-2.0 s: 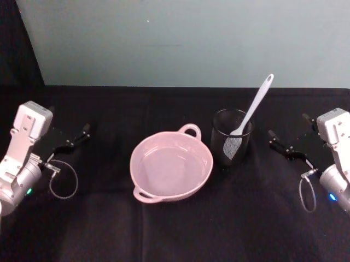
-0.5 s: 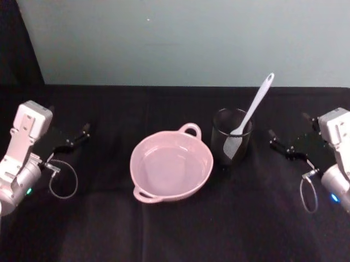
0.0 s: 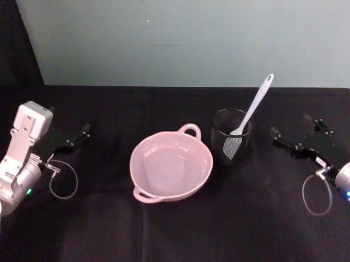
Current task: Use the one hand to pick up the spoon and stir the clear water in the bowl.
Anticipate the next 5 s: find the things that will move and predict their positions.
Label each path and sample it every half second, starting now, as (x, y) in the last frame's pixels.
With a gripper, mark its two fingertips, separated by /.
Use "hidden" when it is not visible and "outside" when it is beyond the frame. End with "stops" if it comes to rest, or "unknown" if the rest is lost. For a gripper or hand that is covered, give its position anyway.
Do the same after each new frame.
white spatula spoon: (248, 117) (248, 117) (248, 117) (248, 117) (248, 117) (248, 117) (248, 117) (249, 117) (250, 115) (252, 106) (254, 85)
robot's right gripper: (272, 132)/(303, 119) (271, 110)/(295, 110) (262, 93)/(283, 99) (252, 88)/(273, 93) (246, 83)/(268, 88) (245, 83)/(267, 88) (249, 84)/(263, 87) (255, 86)/(259, 87) (257, 84)/(260, 85) (258, 73)/(262, 74) (259, 51)/(263, 51)

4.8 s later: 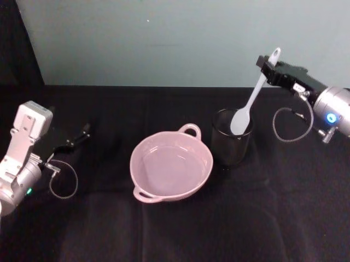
white spatula spoon: (255, 93) (254, 73) (236, 67) (207, 86) (184, 111) (178, 121) (177, 134) (174, 144) (162, 135) (160, 126) (173, 126)
robot's right gripper: (259, 61)/(263, 60) (257, 36)/(260, 36) (232, 31)/(236, 29) (199, 53)/(202, 51) (171, 83)/(174, 80) (165, 94)/(169, 91) (174, 103)/(177, 100) (162, 124)/(165, 121) (145, 111)/(148, 108) (151, 96)/(154, 93) (164, 94)/(168, 91)

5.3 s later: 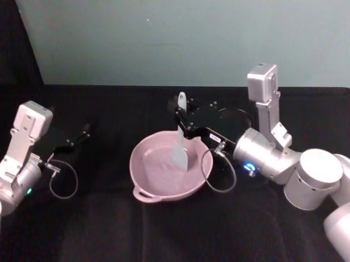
white spatula spoon: (181, 133) (170, 148) (157, 144) (157, 134) (163, 137) (169, 141) (167, 141) (152, 134) (167, 121) (181, 126) (174, 140)
robot's right gripper: (170, 106)/(173, 103) (157, 126)/(160, 123) (142, 118)/(145, 115) (150, 97)/(153, 94) (169, 92)/(173, 90) (170, 107)/(173, 104) (153, 116)/(156, 113) (140, 105)/(143, 103) (154, 88)/(158, 85) (173, 95)/(177, 92) (158, 116)/(162, 113)

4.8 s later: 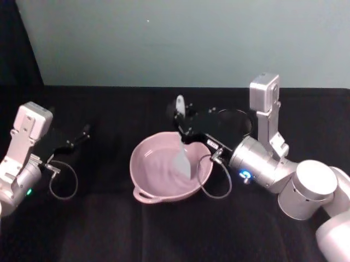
white spatula spoon: (182, 138) (163, 143) (164, 133) (177, 122) (172, 136) (166, 149) (153, 141) (155, 126) (170, 123) (185, 119) (197, 108)
robot's right gripper: (168, 110)/(171, 107) (144, 117)/(148, 114) (145, 100)/(149, 98) (162, 90)/(166, 88) (167, 104)/(171, 101) (149, 118)/(153, 115) (137, 110)/(140, 107) (141, 95)/(144, 92) (157, 89)/(161, 87) (176, 86)/(180, 84) (191, 71)/(195, 69)

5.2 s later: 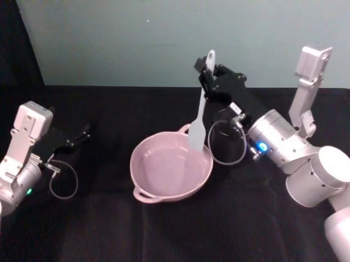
white spatula spoon: (202, 102) (228, 76) (248, 64) (253, 70) (254, 80) (254, 94) (252, 105) (250, 110) (248, 113) (246, 115) (245, 116)
robot's right gripper: (198, 63)/(202, 61) (232, 33)/(236, 33) (256, 22)/(260, 22) (263, 29)/(266, 30) (264, 41)/(267, 42) (262, 57)/(265, 58) (262, 69)/(265, 70) (258, 73)/(262, 74) (256, 77)/(259, 78) (252, 80)/(255, 80) (252, 80)/(255, 81)

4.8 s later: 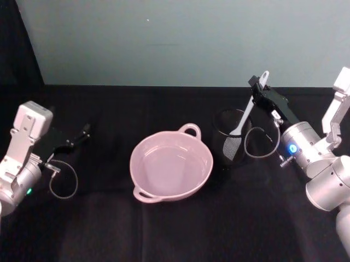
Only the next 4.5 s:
robot's right gripper: (252, 80)/(255, 81) (249, 79)/(257, 80) (243, 77)/(262, 81) (247, 81)/(272, 84) (255, 89)/(280, 90) (261, 97)/(289, 93) (289, 96)/(321, 91) (309, 92)/(343, 91) stops

